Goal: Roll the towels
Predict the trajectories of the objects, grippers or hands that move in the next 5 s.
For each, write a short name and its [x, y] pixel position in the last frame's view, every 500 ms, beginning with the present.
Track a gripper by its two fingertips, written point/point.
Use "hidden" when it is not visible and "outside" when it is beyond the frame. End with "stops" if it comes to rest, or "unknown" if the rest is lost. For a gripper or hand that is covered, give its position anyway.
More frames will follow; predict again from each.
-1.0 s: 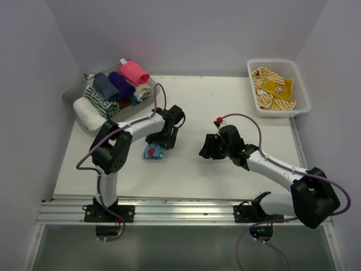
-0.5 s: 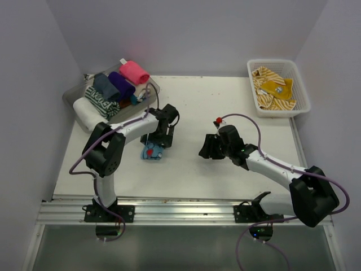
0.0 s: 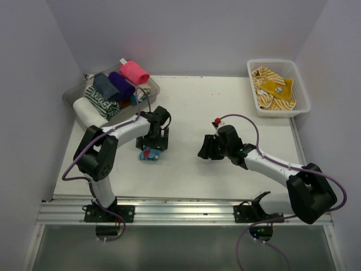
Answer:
blue patterned towel: [151, 150] [151, 148] [143, 134] [110, 101] [92, 94] [91, 98] [91, 98] [91, 98] [91, 99] [92, 101] [93, 102]
robot's left gripper: [144, 149]/[162, 150] [150, 152]/[157, 152] [146, 138]/[152, 138] [107, 102]/[113, 100] [90, 97]/[95, 94] [91, 104]/[96, 100] [88, 108]/[100, 98] [79, 96]/[93, 85] [88, 95]/[92, 91] [87, 94]/[93, 90] [107, 99]/[116, 95]
robot's right gripper: [198, 155]/[206, 155] [198, 154]/[205, 154] [197, 155]/[204, 155] [195, 156]/[203, 156] [193, 156]/[200, 156] [192, 157]/[199, 157] [191, 157]/[198, 157] [190, 160]/[196, 159] [189, 161]/[195, 161] [191, 161]/[198, 161] [207, 135]/[224, 136]

